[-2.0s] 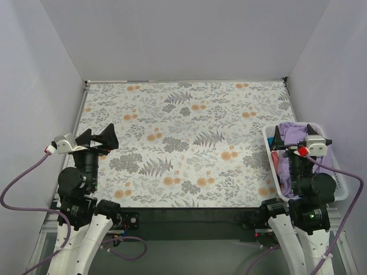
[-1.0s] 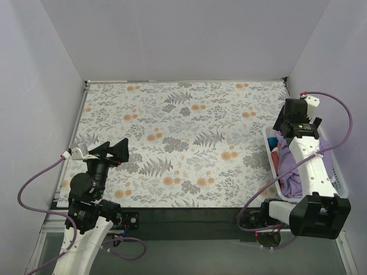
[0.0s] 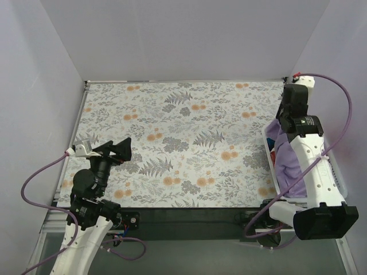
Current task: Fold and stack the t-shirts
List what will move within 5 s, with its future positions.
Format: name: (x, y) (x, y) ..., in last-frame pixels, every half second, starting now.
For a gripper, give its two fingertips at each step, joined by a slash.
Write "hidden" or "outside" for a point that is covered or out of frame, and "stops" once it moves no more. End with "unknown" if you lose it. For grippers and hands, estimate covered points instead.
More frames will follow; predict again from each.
purple t-shirt: (296, 156) (210, 107) (164, 134) (164, 134) (166, 132) (177, 121) (193, 120) (181, 137) stops
robot's left gripper: (112, 140)/(129, 137) (117, 141)/(135, 137) (122, 143)/(140, 138) (140, 148)/(157, 141) (146, 152)/(160, 145) (175, 135)/(176, 134) (153, 124)/(162, 113) (145, 154)/(158, 144) (161, 149)/(177, 143) (168, 138)/(184, 141) (168, 132)/(169, 132)
robot's right gripper: (288, 112)/(288, 112) (205, 75)/(205, 75) (198, 121)/(212, 114) (202, 128)/(214, 126) (198, 129)/(201, 129) (203, 89)/(203, 89) (160, 91)/(160, 91) (180, 125)/(188, 120) (205, 131)/(213, 129) (209, 142)/(217, 139) (213, 146)/(215, 145)

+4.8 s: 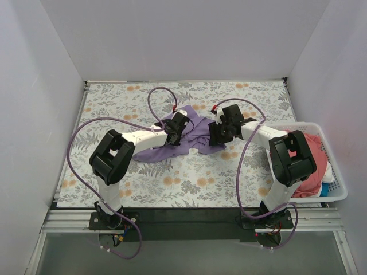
purple t-shirt: (181, 137) (175, 133) (172, 131) (172, 131) (172, 131) (172, 131) (172, 131) (170, 131) (167, 130) (174, 109) (174, 128)
robot's left gripper: (170, 140)/(173, 141) (146, 97)/(149, 97) (153, 109)/(169, 107) (171, 141)/(184, 140) (180, 143)/(188, 141) (183, 144)/(187, 144) (179, 141)/(180, 141) (123, 134)/(124, 133) (100, 134)/(101, 133) (86, 86)/(87, 85) (95, 135)/(96, 133)
robot's right gripper: (210, 144)/(218, 142) (215, 149)/(215, 149) (206, 149)/(214, 147) (209, 150)/(218, 148) (211, 155)/(220, 153) (211, 155)/(220, 152) (209, 154)/(218, 152) (212, 146)/(221, 143) (221, 146)/(222, 146) (247, 91)/(247, 91) (241, 144)/(241, 144)

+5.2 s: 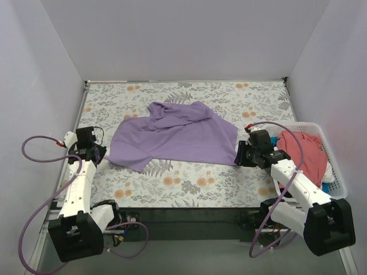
purple t-shirt: (174, 136) (172, 138) (172, 138) (175, 128) (178, 119) (178, 119) (178, 119) (178, 120) (175, 123) stops
robot's left gripper: (99, 156)/(101, 152) (121, 135)/(132, 125) (140, 138)/(149, 131) (143, 121)/(154, 111) (115, 138)/(129, 126) (118, 155)/(130, 146) (120, 156)/(129, 150) (124, 153)/(125, 153) (114, 151)/(115, 150) stops
robot's right gripper: (235, 161)/(240, 161) (218, 136)/(224, 136) (214, 131)/(220, 131) (217, 108)/(223, 108) (223, 119)/(238, 120) (222, 137)/(237, 137) (223, 139)/(238, 139) (226, 139)/(241, 138) (233, 139)/(245, 140) (231, 144)/(242, 145) (231, 144)/(242, 146)

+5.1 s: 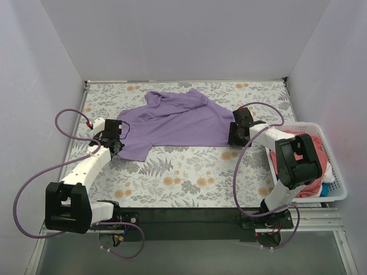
purple t-shirt: (175, 124) (175, 124) (177, 98) (174, 109) (173, 150) (182, 156) (186, 146) (186, 147) (186, 149) (186, 152) (186, 155)
robot's left gripper: (112, 149)/(113, 148) (113, 148)/(114, 147) (90, 71)/(91, 70) outside (85, 57)/(87, 57) (126, 101)/(127, 101) (131, 90)/(132, 90) (129, 103)/(130, 102) (127, 109)/(128, 108) (129, 118)/(130, 117) (131, 128)/(131, 127)
robot's right gripper: (232, 144)/(242, 145) (234, 143)/(234, 143) (247, 87)/(247, 87) (290, 69)/(290, 69) (253, 83)/(253, 83) (241, 110)/(241, 110) (243, 95)/(243, 95) (244, 98)/(244, 98) (246, 101)/(246, 101) (248, 108)/(248, 108) (249, 113)/(249, 113)

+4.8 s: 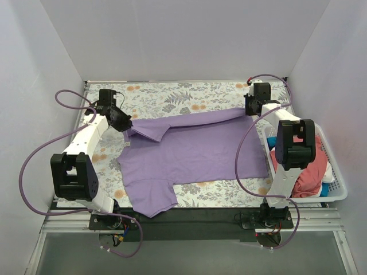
robot's left gripper: (131, 126)/(132, 125) (131, 133)/(132, 132) (133, 146)/(134, 145) (130, 156)/(138, 146) (122, 140)/(130, 130) (123, 125)/(129, 118) (124, 128)/(129, 123) (124, 128)/(128, 123) (126, 128)/(127, 127) (120, 131)/(121, 130) (122, 121)/(123, 120)
robot's right gripper: (248, 111)/(248, 111) (249, 118)/(249, 118) (250, 122)/(250, 122) (245, 121)/(254, 122) (234, 106)/(242, 106) (228, 112)/(235, 113) (229, 112)/(236, 113) (230, 113)/(237, 114) (231, 114)/(237, 115) (232, 113)/(238, 115) (233, 108)/(239, 110)

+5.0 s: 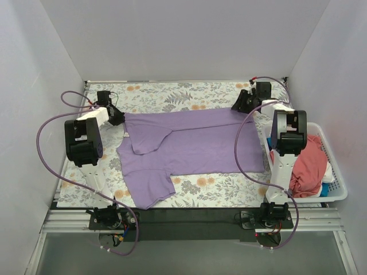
robot's left gripper: (122, 121)/(123, 120) (118, 121)/(131, 110) (156, 138)/(168, 139) (153, 136)/(163, 139) (151, 136)/(160, 138) (144, 124)/(153, 126) (144, 124)/(155, 125) (126, 149)/(136, 145) (133, 149)/(141, 144) (138, 149)/(140, 147) (139, 144)/(140, 144)
robot's right gripper: (232, 108)/(239, 110) (231, 102)/(239, 103) (203, 132)/(211, 131) (202, 141)/(209, 140) (202, 144)/(209, 142) (202, 144)/(209, 142) (201, 143)/(207, 142) (179, 140)/(182, 138) (166, 140)/(168, 139) (159, 136)/(160, 136) (158, 137)/(160, 136)

